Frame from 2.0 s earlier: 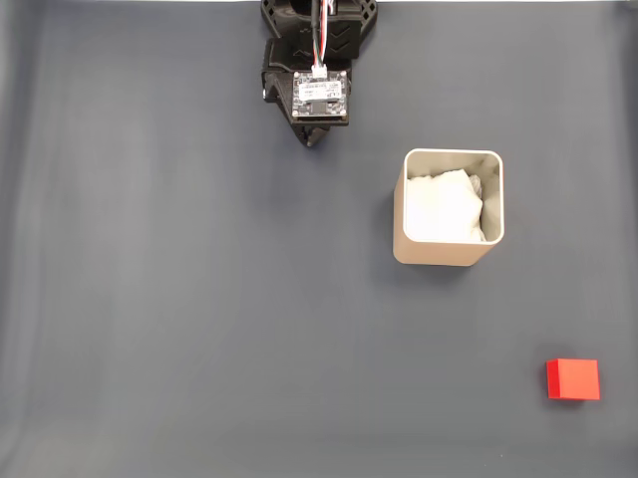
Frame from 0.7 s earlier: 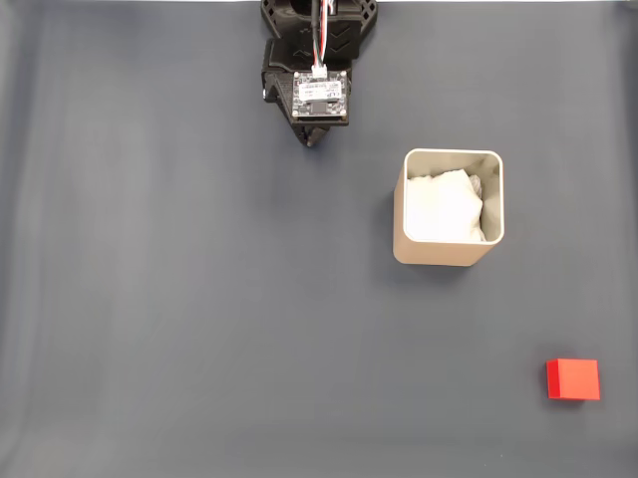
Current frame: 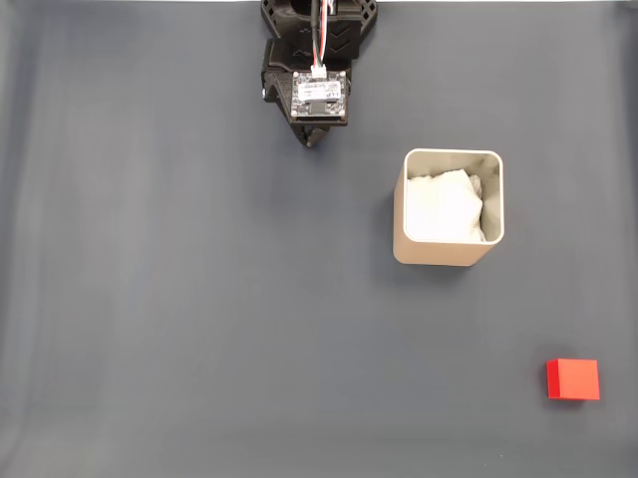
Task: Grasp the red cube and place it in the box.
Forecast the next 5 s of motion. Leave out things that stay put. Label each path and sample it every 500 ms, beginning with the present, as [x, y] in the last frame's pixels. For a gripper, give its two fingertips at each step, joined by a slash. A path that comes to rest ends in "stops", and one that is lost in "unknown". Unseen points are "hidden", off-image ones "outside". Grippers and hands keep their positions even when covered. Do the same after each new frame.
black robot gripper: [307, 145]/[311, 146] [306, 161]/[312, 163] [309, 183]/[317, 185] [332, 206]/[341, 207] [412, 211]/[421, 211] [465, 230]/[475, 228] [517, 249]/[528, 245] [542, 273]/[565, 256] [548, 301]/[592, 263] [541, 331]/[603, 280] [543, 360]/[605, 309]

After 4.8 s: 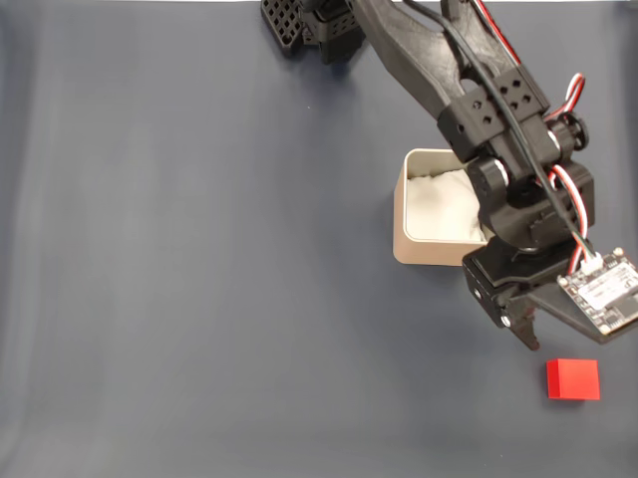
black robot gripper: [535, 349]/[600, 298] [553, 377]/[613, 326] [551, 379]/[609, 330] [548, 381]/[605, 334] [549, 386]/[605, 339] [550, 391]/[605, 345] [547, 391]/[602, 345] [547, 393]/[600, 346] [549, 393]/[594, 355] [549, 392]/[589, 364] [549, 392]/[588, 370]

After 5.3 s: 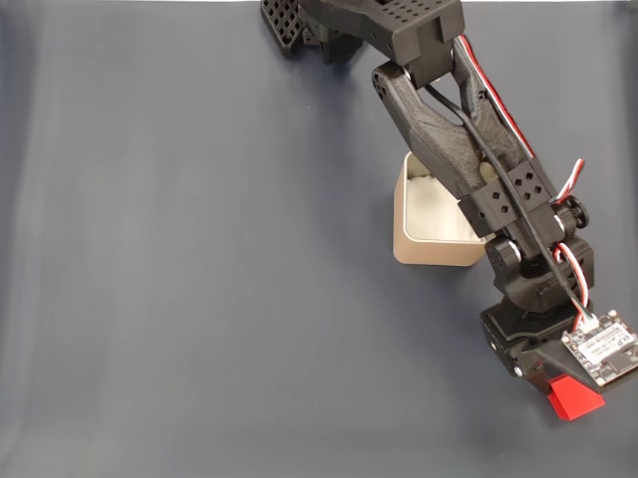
red cube: [575, 395] [578, 387] [585, 369] [594, 328] [554, 266] [504, 218] [473, 197] [458, 190] [452, 187] [451, 197] [453, 213]
black robot gripper: [549, 392]/[587, 372] [551, 385]/[590, 364] [557, 369]/[597, 345] [563, 330]/[606, 301] [522, 266]/[567, 238] [474, 218]/[519, 192] [444, 196]/[489, 172] [429, 189]/[475, 165] [424, 186]/[468, 162] [420, 187]/[484, 151] [416, 189]/[512, 130]

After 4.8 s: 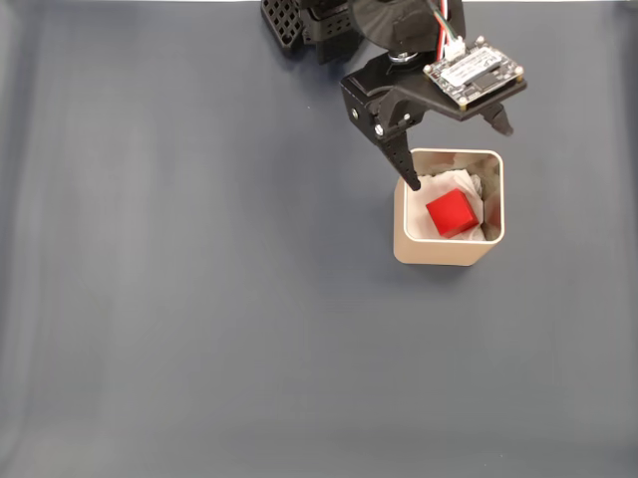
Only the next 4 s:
black robot gripper: [417, 188]/[509, 133] [415, 189]/[515, 124] [418, 192]/[474, 160] [356, 191]/[378, 183] [318, 179]/[326, 180] [306, 168]/[313, 170] [311, 155]/[316, 157] [312, 147]/[317, 149] [313, 146]/[318, 147]

